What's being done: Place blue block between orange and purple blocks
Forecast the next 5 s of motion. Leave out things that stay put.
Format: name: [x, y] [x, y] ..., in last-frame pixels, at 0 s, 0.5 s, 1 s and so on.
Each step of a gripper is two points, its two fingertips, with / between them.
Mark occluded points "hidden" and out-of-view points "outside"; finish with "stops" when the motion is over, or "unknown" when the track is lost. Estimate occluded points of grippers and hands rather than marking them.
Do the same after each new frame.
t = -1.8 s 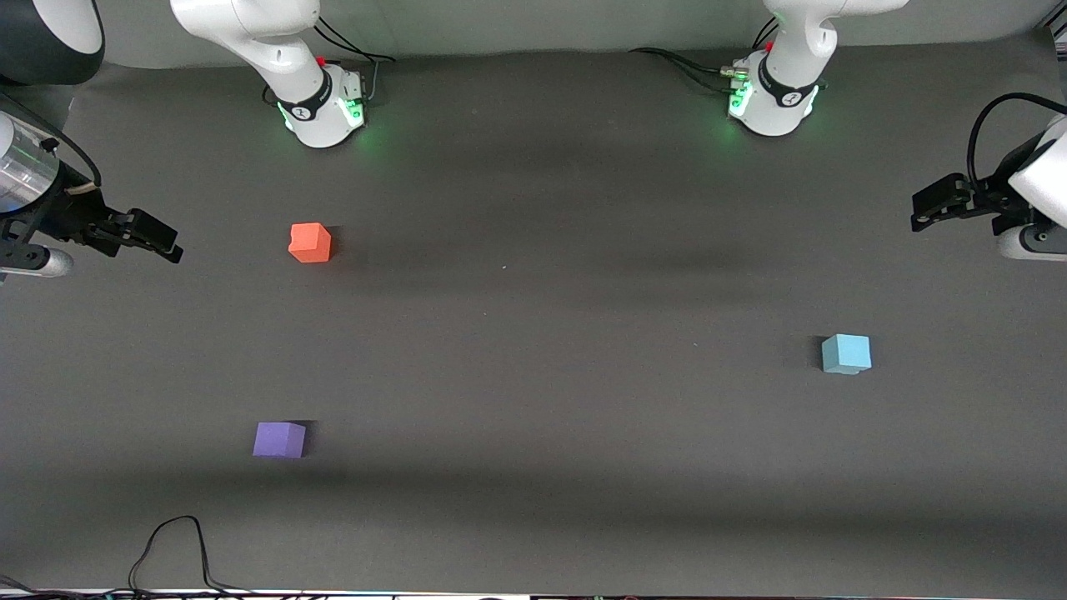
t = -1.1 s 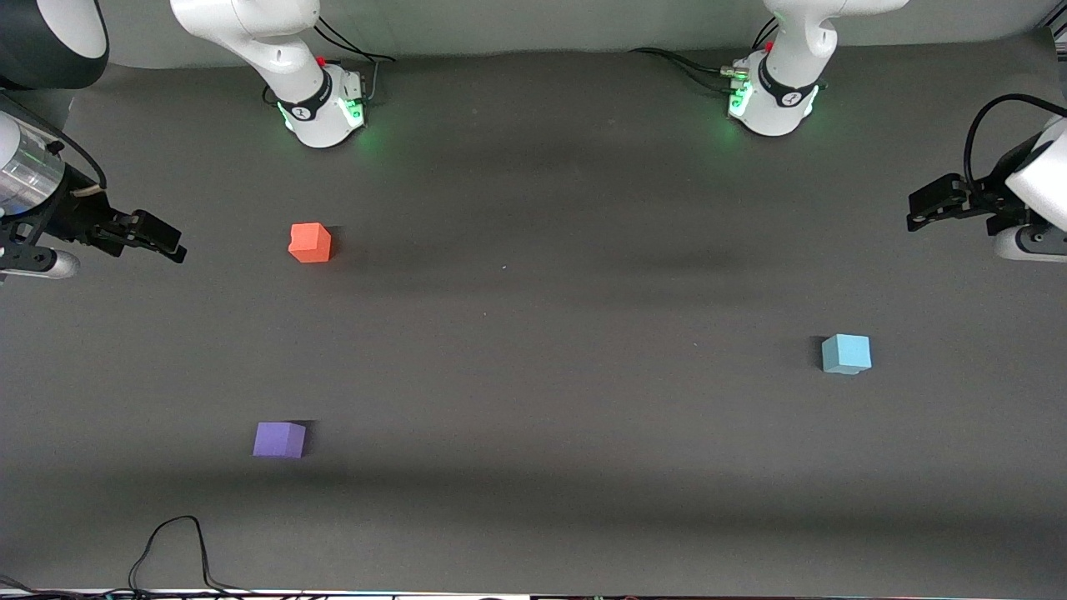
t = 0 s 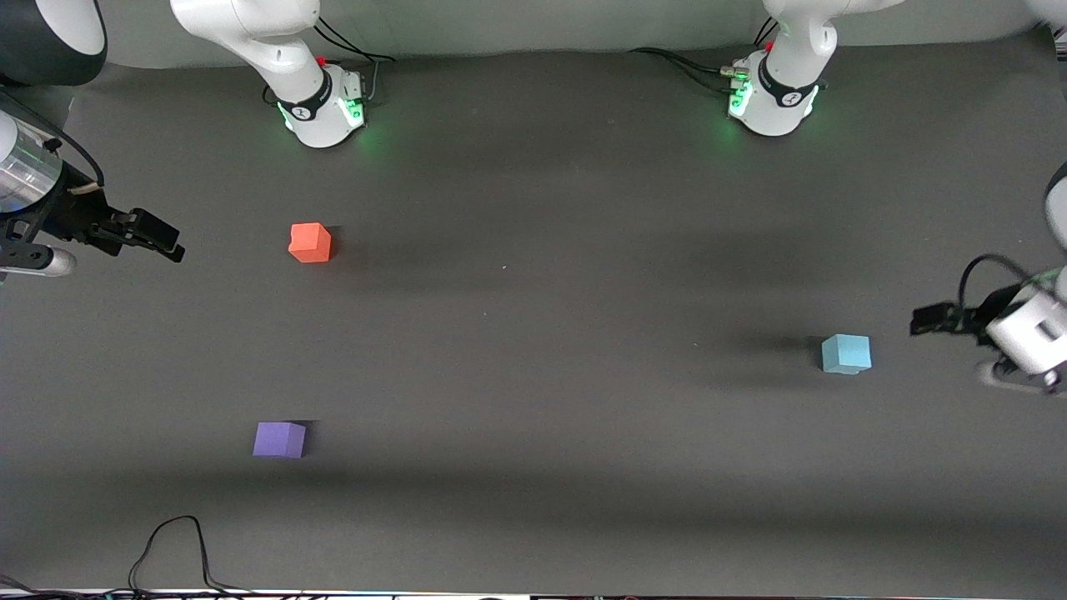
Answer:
light blue block: [845, 353] [845, 353] [845, 353] [852, 356] [859, 359] [761, 332] [627, 294] [556, 284] [514, 288] [499, 290] [499, 290]
robot's left gripper: [917, 327]/[980, 337] [861, 375]/[913, 383] [830, 354]/[876, 362] [824, 347]/[867, 354] [837, 354]/[864, 358] [845, 342]/[878, 343] [627, 302]/[660, 298] [494, 270]/[520, 268] [483, 284]/[509, 283] [475, 291]/[519, 288] [612, 349]/[664, 342]
robot's right gripper: [121, 250]/[179, 256] [120, 250]/[177, 256] [116, 248]/[173, 254] [112, 242]/[168, 249] [119, 243]/[176, 249] [112, 243]/[168, 250] [102, 243]/[156, 251] [112, 249]/[167, 257] [115, 251]/[170, 259] [125, 252]/[181, 258] [191, 260]/[251, 260]

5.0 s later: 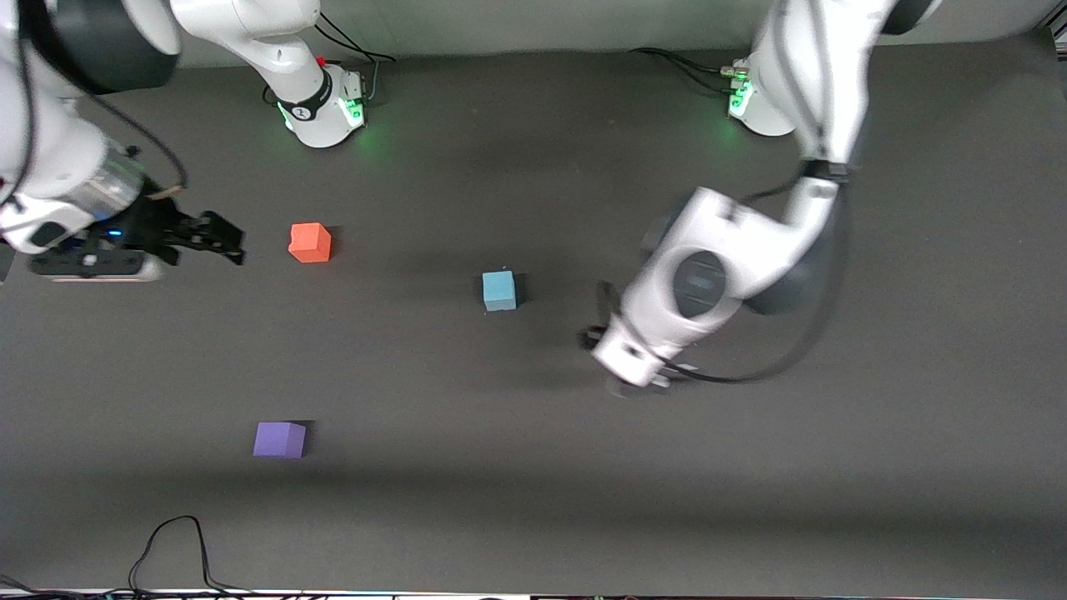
light blue block: [499, 290] [499, 290] [499, 290] [499, 290] [499, 290] [486, 299] [402, 308] [313, 316] [301, 321] stops
robot's left gripper: [600, 345]/[651, 338] [834, 342]/[890, 339] [944, 269]/[1012, 269] [952, 222]/[1027, 223] [922, 222]/[997, 227] stops
robot's right gripper: [184, 260]/[243, 260] [347, 256]/[404, 253] [433, 282]/[483, 279] [473, 293]/[517, 293] [485, 288]/[515, 289] [471, 296]/[496, 298] [354, 308]/[382, 309] [261, 315]/[285, 315] [286, 319]/[308, 318] [286, 325]/[310, 324] [266, 328]/[307, 326]

